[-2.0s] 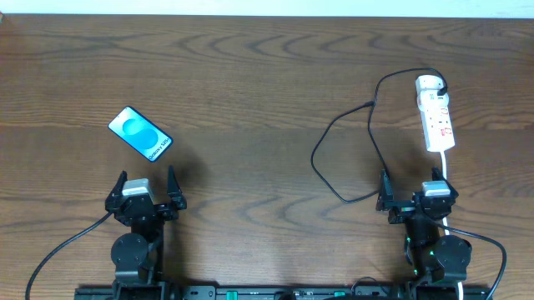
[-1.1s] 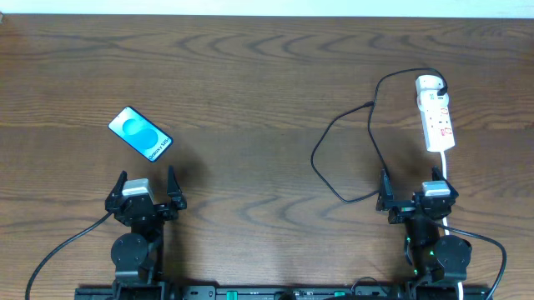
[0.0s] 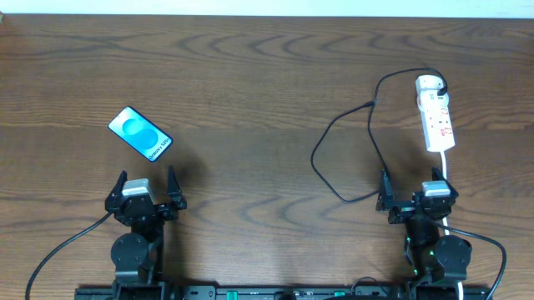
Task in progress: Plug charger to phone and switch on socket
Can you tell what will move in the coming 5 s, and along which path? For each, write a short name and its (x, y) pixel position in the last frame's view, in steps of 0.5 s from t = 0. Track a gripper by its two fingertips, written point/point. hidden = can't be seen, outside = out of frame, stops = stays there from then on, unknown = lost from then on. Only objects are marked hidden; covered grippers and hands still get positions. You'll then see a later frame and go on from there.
robot's left gripper: (128, 174)/(170, 168) (125, 173)/(168, 166) (109, 146)/(157, 139) (99, 116)/(150, 106) (96, 118)/(143, 99) (92, 135)/(122, 101) (108, 140)/(132, 105) (108, 128)/(136, 99) (125, 138)/(153, 113) (122, 135)/(150, 110) (122, 142)/(149, 117)

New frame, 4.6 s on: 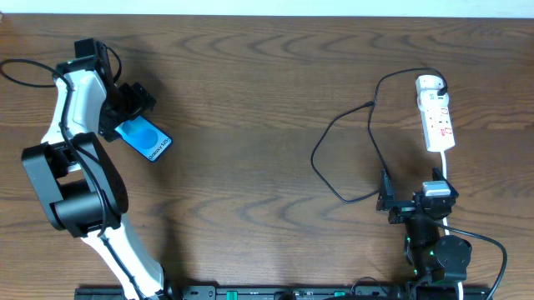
blue-screen Galaxy phone: (140, 134) (140, 134) (140, 134) (140, 135) (139, 136) (145, 136) (162, 134) (200, 131) (237, 144) (266, 147) (277, 146)
robot's left gripper: (122, 134)/(150, 109) (122, 143)/(148, 118) (123, 145)/(149, 120) (125, 149)/(152, 124) (128, 147)/(150, 126) (131, 144)/(150, 125) (154, 143)/(171, 121) (194, 138)/(209, 117) (232, 152)/(250, 133) (259, 156)/(277, 136) (274, 153)/(291, 132)

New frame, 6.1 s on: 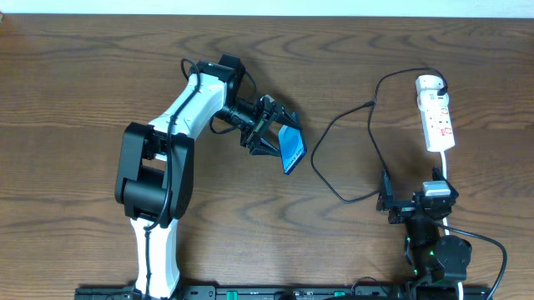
blue-screen Galaxy phone: (291, 142) (292, 142) (292, 142) (293, 138) (291, 132) (264, 106) (254, 98) (248, 98) (249, 99) (268, 107) (278, 111)
robot's left gripper: (284, 152)/(301, 130) (284, 152)/(301, 130) (285, 152)/(301, 130) (286, 150)/(302, 128) (284, 139)/(300, 119) (257, 113)/(272, 94) (242, 105)/(263, 90) (235, 105)/(257, 90) (235, 107)/(257, 89) (258, 116)/(281, 98) (263, 121)/(286, 100)
robot's right gripper: (384, 171)/(431, 168) (385, 171)/(431, 168) (384, 171)/(431, 168) (385, 171)/(431, 168) (385, 171)/(431, 168) (383, 171)/(428, 168) (383, 168)/(408, 171) (352, 188)/(371, 171) (339, 163)/(363, 147) (281, 166)/(313, 152) (265, 134)/(288, 128)

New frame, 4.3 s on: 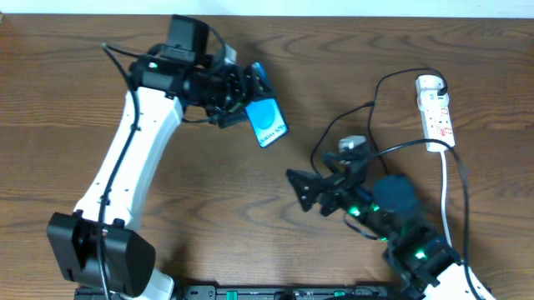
blue-screen Galaxy phone: (264, 105) (276, 110) (278, 112) (279, 115) (278, 128) (291, 111) (303, 115) (295, 124) (283, 133) (271, 144) (267, 147)
robot's left gripper: (251, 113)/(274, 95) (262, 120)/(285, 100) (263, 122)/(286, 101) (263, 124)/(286, 103) (261, 123)/(284, 103) (181, 116)/(210, 92) (136, 199)/(174, 184) (216, 158)/(225, 135) (258, 152)/(261, 125) (259, 150)/(260, 125) (258, 144)/(258, 129)
robot's right gripper: (288, 171)/(319, 156) (268, 140)/(299, 131) (267, 131)/(283, 128) (276, 126)/(281, 126) (279, 126)/(279, 126) (300, 114)/(300, 114) (319, 115)/(319, 115) (314, 122)/(314, 122) (299, 131)/(299, 131) (279, 149)/(279, 149) (278, 149)/(278, 149)

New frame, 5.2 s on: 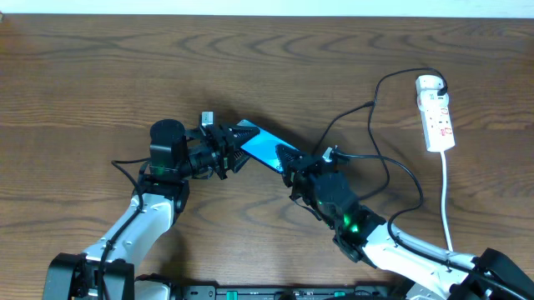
blue-screen Galaxy phone: (266, 148) (264, 146) (262, 146) (257, 142) (247, 135) (242, 132) (243, 137) (244, 142) stops
black charging cable: (370, 136) (370, 136) (370, 136) (370, 136) (370, 136) (370, 136) (370, 136) (370, 136) (371, 138) (373, 140) (376, 146)
robot's left gripper: (258, 144)/(258, 130) (265, 144)/(265, 136) (265, 141)/(265, 140) (264, 142)/(264, 141) (242, 127)/(242, 126) (240, 134)/(241, 133) (242, 138)/(242, 137) stops
robot's right gripper: (278, 149)/(278, 149) (277, 149)/(277, 149) (277, 148)/(277, 148) (277, 151)/(278, 163) (292, 141)/(313, 149) (340, 146)/(371, 156) (336, 104)/(375, 117) (336, 103)/(361, 119) (340, 98)/(356, 112) (340, 110)/(340, 110) (312, 139)/(333, 139)

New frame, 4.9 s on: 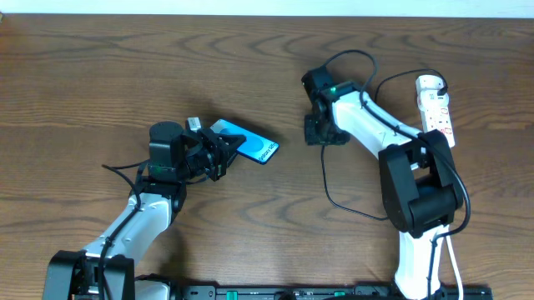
blue-screen Galaxy phone: (244, 142) (244, 142) (244, 141) (245, 136) (249, 116) (270, 120) (290, 124) stops
black charging cable: (376, 146) (376, 146) (375, 146) (377, 148) (385, 158) (382, 163) (380, 167) (377, 166) stops
robot's left gripper: (244, 139)/(244, 138) (244, 139)/(244, 138) (244, 139)/(244, 138) (245, 136)/(245, 134) (253, 109)/(253, 108) (289, 111)/(289, 111) (294, 123)/(294, 122) stops
robot's right gripper: (313, 140)/(331, 140) (315, 124)/(333, 127) (324, 125)/(328, 126) (313, 131)/(313, 131) (339, 145)/(339, 145) (334, 190)/(334, 190) (316, 192)/(316, 192) (311, 193)/(311, 193) (312, 188)/(312, 188) stops

